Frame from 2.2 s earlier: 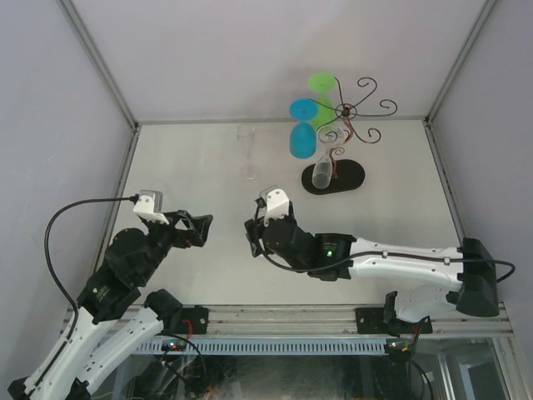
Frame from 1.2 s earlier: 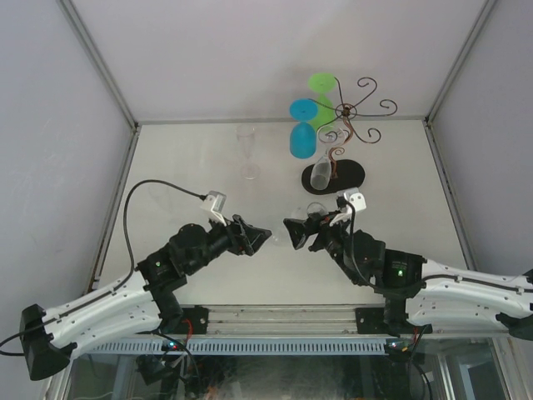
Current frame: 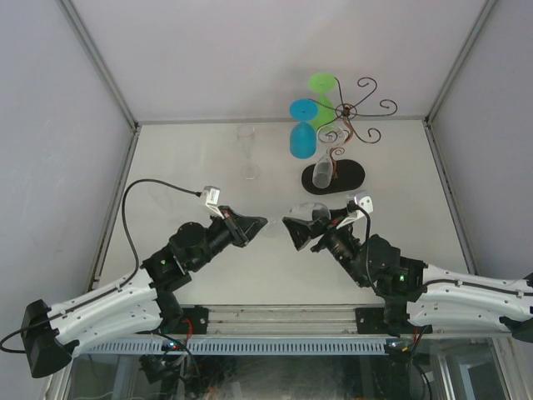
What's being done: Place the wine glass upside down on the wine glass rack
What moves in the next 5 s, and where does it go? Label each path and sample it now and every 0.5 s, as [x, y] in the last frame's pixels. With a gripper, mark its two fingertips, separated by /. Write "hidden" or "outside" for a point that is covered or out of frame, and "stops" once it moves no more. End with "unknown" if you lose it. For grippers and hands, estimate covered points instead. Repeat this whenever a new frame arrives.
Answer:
clear wine glass: [301, 217] [301, 218] [301, 223] [301, 229] [299, 234] [289, 238] [274, 241] [275, 246] [279, 248] [284, 249] [286, 251]
robot's left gripper: [265, 220]/[265, 220] [263, 219]/[263, 219] [262, 222]/[262, 222] [261, 224]/[261, 224] [260, 225]/[260, 225] [251, 228]/[251, 228] [228, 216]/[228, 216] [226, 211]/[226, 211] [260, 215]/[260, 215] [263, 210]/[263, 210] [267, 214]/[267, 214]
robot's right gripper: [285, 219]/[305, 210] [285, 222]/[304, 213] [287, 228]/[305, 219] [289, 236]/[307, 226] [286, 243]/[308, 229] [296, 245]/[318, 231] [297, 241]/[321, 224] [290, 233]/[304, 220] [285, 235]/[292, 224] [278, 240]/[283, 232] [270, 239]/[272, 235]

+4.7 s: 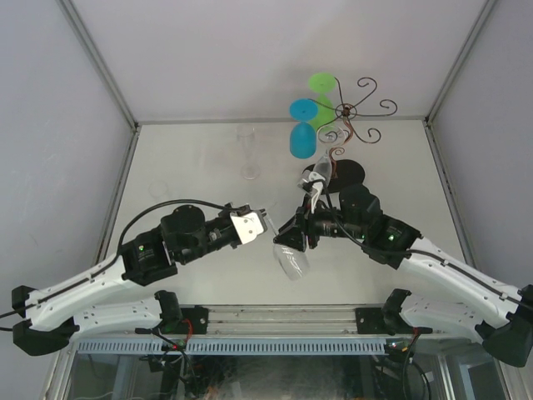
clear wine glass: [286, 250] [286, 252] [287, 248] [295, 246] [320, 239] [355, 207] [374, 192] [404, 178] [400, 171] [392, 167] [388, 163]
robot's left gripper: [265, 212]/[265, 212] [268, 215]/[268, 215] [267, 210]/[270, 218] [245, 183]/[263, 207] [236, 173]/[259, 194] [238, 174]/[261, 194] [237, 174]/[260, 192] [237, 157]/[262, 172] [229, 152]/[254, 161] [228, 158]/[253, 166] [228, 156]/[252, 164]
robot's right gripper: [273, 240]/[278, 232] [271, 237]/[272, 236] [271, 235]/[272, 234] [285, 232]/[286, 231] [308, 231]/[309, 230] [358, 199]/[359, 198] [367, 183]/[369, 182] [407, 168]/[408, 168] [404, 156]/[405, 156] [397, 152]/[398, 152] [390, 148]/[391, 147]

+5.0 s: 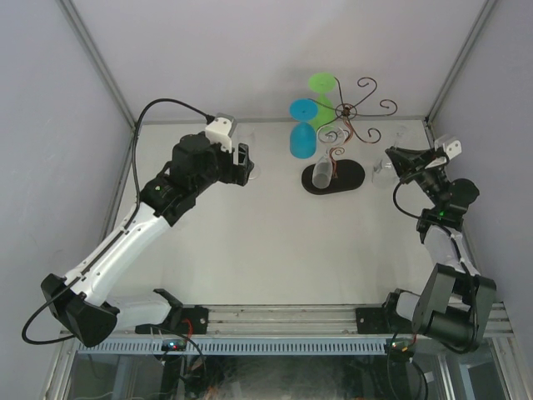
clear wine glass: [388, 163] [379, 152] [368, 151] [363, 153] [363, 156] [367, 160] [370, 161] [368, 159] stops
robot's right gripper: [389, 147]/[390, 147] [378, 135]/[379, 134] [365, 134]/[365, 133] [357, 138]/[358, 137] [358, 138]/[359, 137] [361, 147]/[362, 146] [370, 146]/[371, 145] [367, 146]/[369, 144] [365, 150]/[379, 142] [364, 160]/[392, 147] [373, 171]/[404, 165]

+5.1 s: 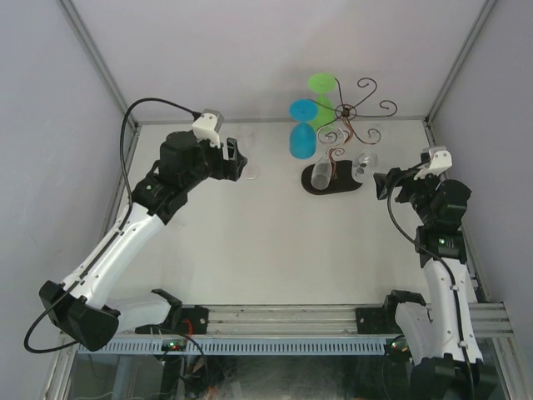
clear champagne flute: [247, 150] [247, 150] [247, 150] [247, 150] [247, 150] [247, 150] [247, 150] [246, 149] [244, 148] [235, 155] [229, 176]
robot's left gripper: [223, 154]/[245, 160] [212, 154]/[237, 159] [202, 157]/[228, 161] [145, 182]/[176, 177] [185, 164]/[214, 165] [220, 137]/[247, 144] [233, 136]/[258, 144] [240, 133]/[256, 138] [234, 133]/[251, 139] [215, 141]/[234, 148] [216, 163]/[234, 172]
robot's right gripper: [376, 173]/[407, 169] [376, 188]/[404, 194] [366, 207]/[391, 212] [361, 212]/[385, 216] [359, 213]/[382, 217] [358, 214]/[381, 217] [357, 215]/[380, 218] [357, 215]/[380, 218] [359, 213]/[382, 217] [347, 219]/[364, 221] [311, 234]/[329, 228]

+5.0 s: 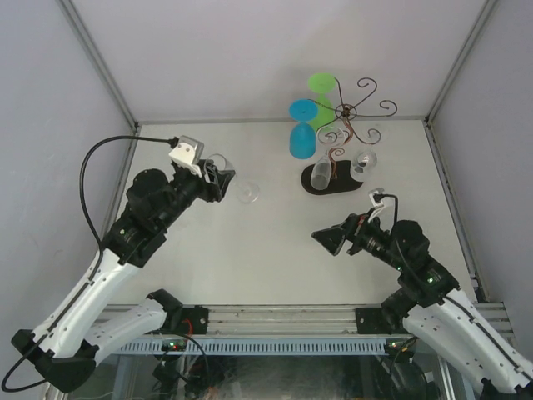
clear champagne flute: [228, 175] [248, 198] [259, 211] [267, 216] [271, 216] [270, 213] [270, 214] [278, 219] [282, 230] [278, 252] [277, 264]
robot's left gripper: [215, 162]/[233, 171] [239, 188]/[255, 199] [248, 199]/[263, 211] [255, 202]/[269, 215] [259, 201]/[273, 214] [260, 200]/[274, 213] [256, 198]/[272, 213] [246, 191]/[266, 212] [228, 196]/[250, 217] [216, 197]/[239, 222] [225, 202]/[243, 231]
robot's right gripper: [313, 233]/[330, 228] [302, 238]/[320, 236] [306, 233]/[322, 233] [299, 229]/[309, 233] [295, 230]/[301, 232] [295, 233]/[296, 233] [301, 228]/[302, 228] [320, 229]/[320, 230] [326, 227]/[327, 226] [315, 228]/[316, 227] [299, 235]/[299, 234]

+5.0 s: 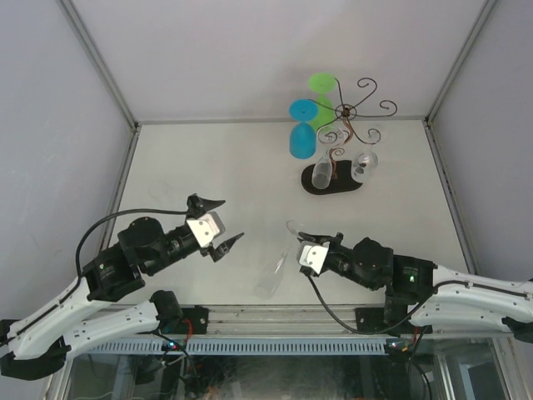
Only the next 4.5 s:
clear champagne flute: [277, 265] [290, 270] [297, 284] [294, 288] [292, 290] [298, 293] [299, 276] [298, 268] [298, 260] [297, 256]
robot's left gripper: [227, 203]/[244, 232] [255, 212]/[264, 245] [274, 231]/[276, 258] [285, 245]/[285, 261] [288, 255]/[287, 260] [287, 256]/[287, 256] [282, 240]/[282, 240] [273, 222]/[273, 222] stops
robot's right gripper: [298, 236]/[298, 235] [305, 237]/[305, 236] [307, 257]/[306, 256] [298, 260]/[297, 259] [292, 262]/[292, 261] [293, 261]/[292, 255] [307, 252]/[316, 227] [290, 253]/[300, 239] [284, 244]/[290, 235] [284, 239]/[284, 238]

